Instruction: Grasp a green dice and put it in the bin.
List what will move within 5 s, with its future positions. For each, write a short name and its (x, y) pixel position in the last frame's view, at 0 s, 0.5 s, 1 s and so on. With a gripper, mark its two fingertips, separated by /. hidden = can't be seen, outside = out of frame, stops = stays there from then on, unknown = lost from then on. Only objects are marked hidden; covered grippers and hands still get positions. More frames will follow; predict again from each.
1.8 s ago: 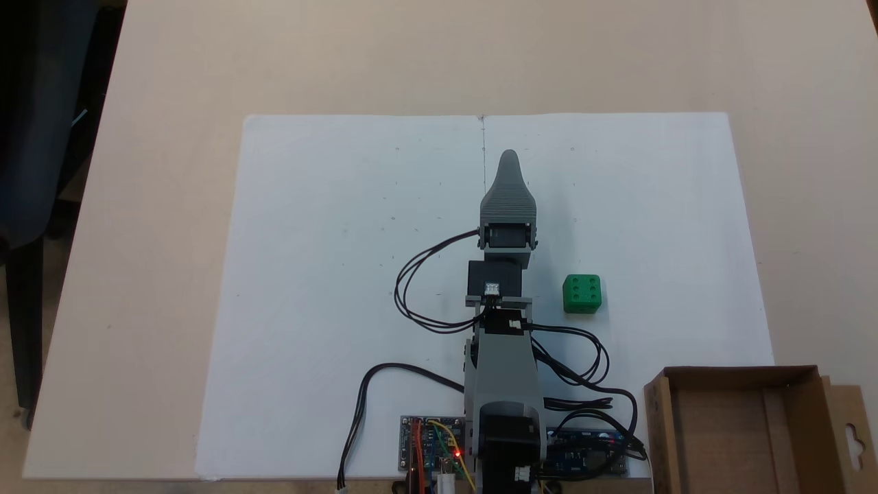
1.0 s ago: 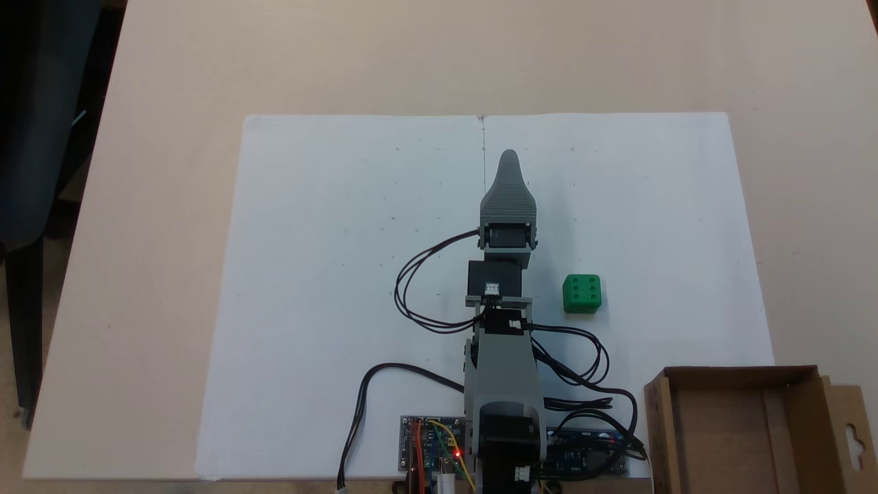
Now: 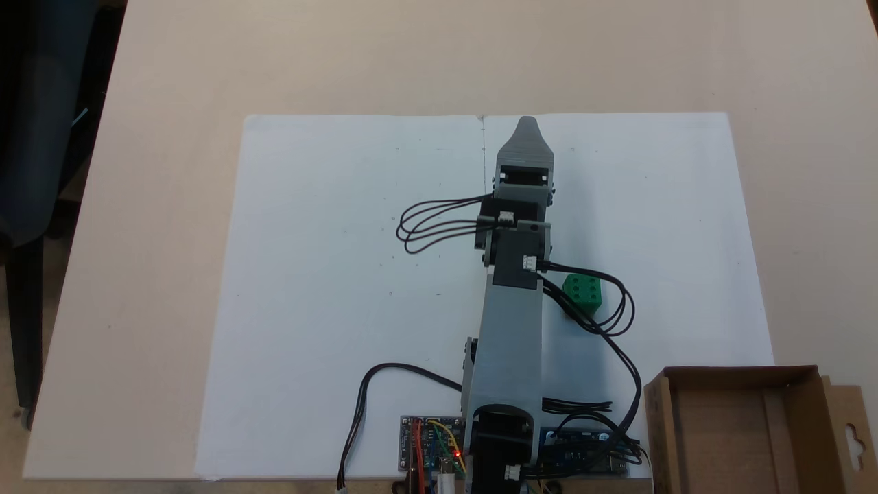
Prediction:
grey robot gripper: (528, 117)/(527, 125) (546, 210)/(544, 217) (564, 285)/(559, 293) (580, 282)/(568, 302) (588, 279)/(569, 305) (592, 277)/(569, 307) (590, 277)/(567, 308) (593, 279)/(570, 308) (594, 280)/(572, 306) stops

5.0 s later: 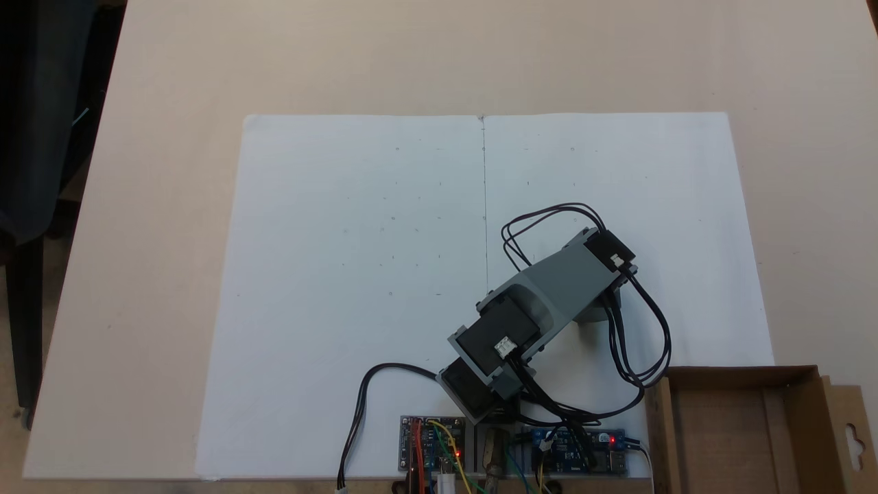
green dice: hidden hidden hidden hidden (771, 432) (758, 444) stops
grey robot gripper: (598, 280)/(578, 302) (636, 265)/(613, 284) (695, 268)/(667, 281) (814, 354)/(777, 353) (800, 421)/(758, 411) (846, 405)/(793, 399) (738, 280)/(702, 289) (587, 133)/(575, 157) (514, 124)/(513, 143) (502, 178)/(502, 187) (501, 178)/(501, 186)

